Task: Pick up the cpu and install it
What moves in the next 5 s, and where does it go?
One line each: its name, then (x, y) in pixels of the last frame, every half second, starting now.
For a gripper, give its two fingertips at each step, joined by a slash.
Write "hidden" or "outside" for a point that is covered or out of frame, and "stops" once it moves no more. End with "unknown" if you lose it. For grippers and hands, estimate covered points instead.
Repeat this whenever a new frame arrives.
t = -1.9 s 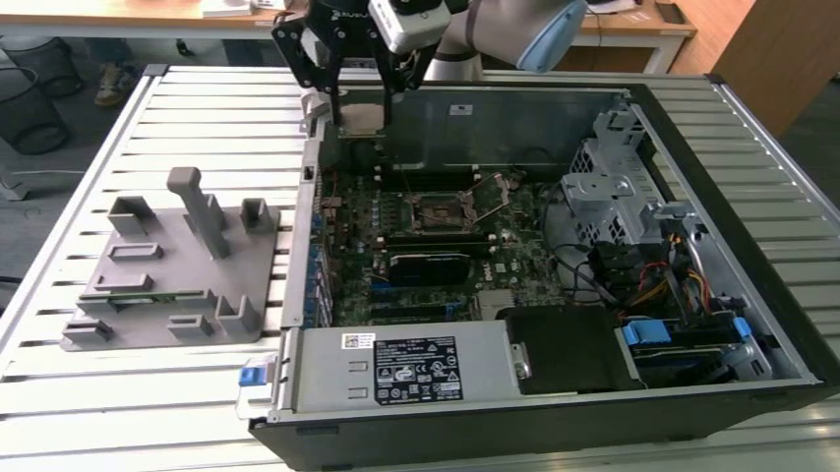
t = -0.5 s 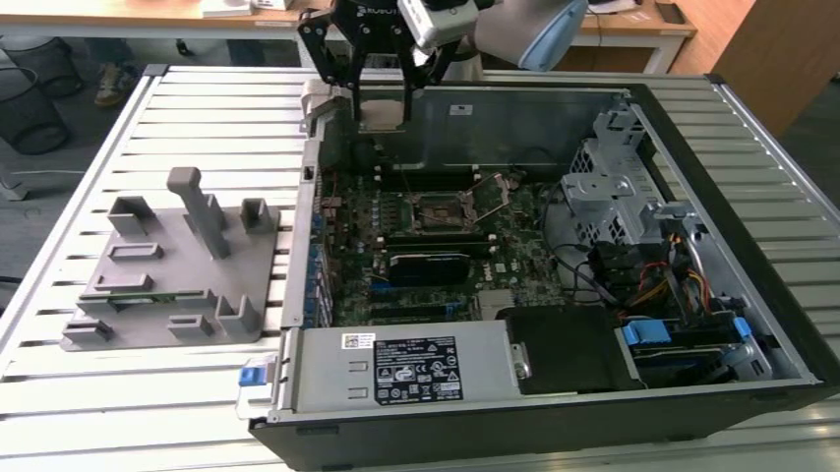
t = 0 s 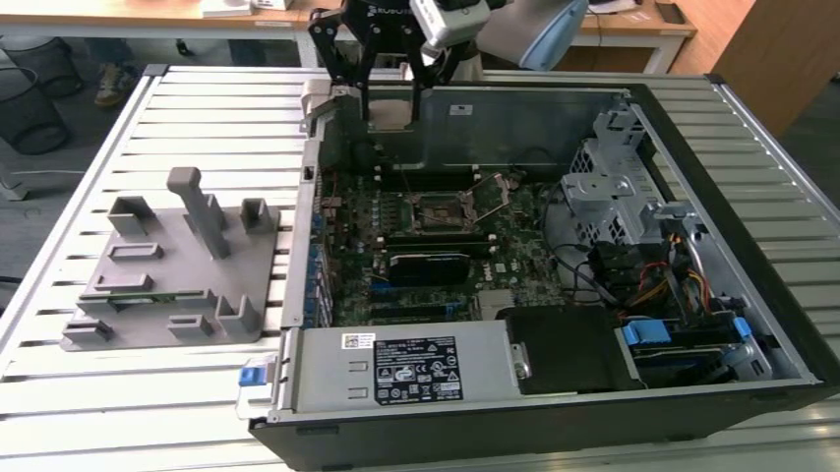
silver square CPU: (390, 115) (400, 115) (409, 115) (417, 115) (425, 115) (434, 115) (440, 115) (445, 115) stops
gripper: (412, 123)/(371, 122) (422, 122)/(381, 122) (429, 122)/(389, 122) (438, 122)/(397, 122) (446, 122)/(405, 122) (454, 122)/(413, 122) (462, 122)/(421, 122) stops

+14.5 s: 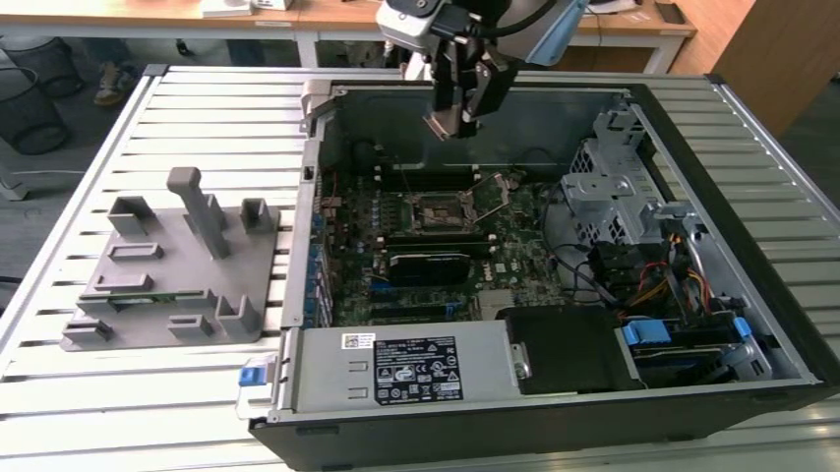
silver square CPU: (453, 122) (453, 123) (454, 123) (454, 124) (454, 125) (455, 125) (456, 127) (457, 130) (459, 134) stops
gripper: (463, 141)/(444, 118) (462, 142)/(445, 118) (461, 143)/(446, 118) (460, 143)/(447, 119) (459, 144)/(448, 119) (458, 145)/(450, 120) (456, 146)/(451, 120) (456, 149)/(452, 124) (458, 152)/(454, 127) stops

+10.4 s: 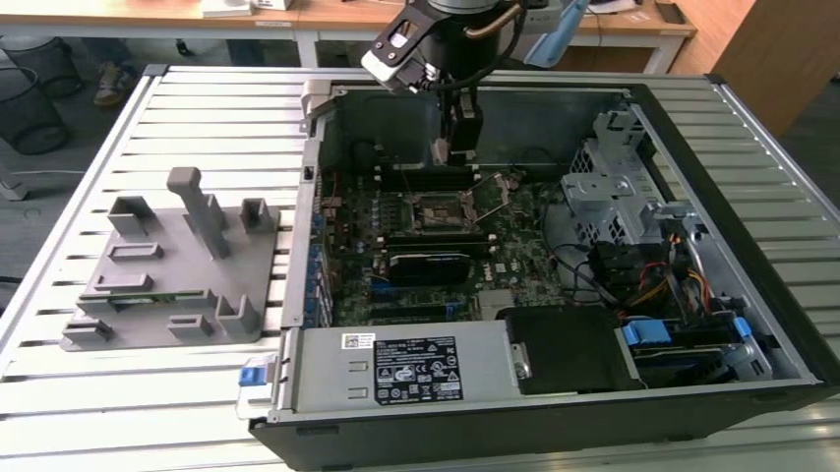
silver square CPU: (454, 151) (453, 153) (453, 156) (452, 158) (451, 161) (451, 162) (451, 164) (451, 166) stops
gripper: (455, 170)/(449, 146) (454, 171)/(449, 147) (454, 175)/(448, 151) (453, 177)/(448, 153) (453, 179)/(447, 155) (452, 181)/(447, 157) (452, 183)/(447, 159) (451, 184)/(446, 161) stops

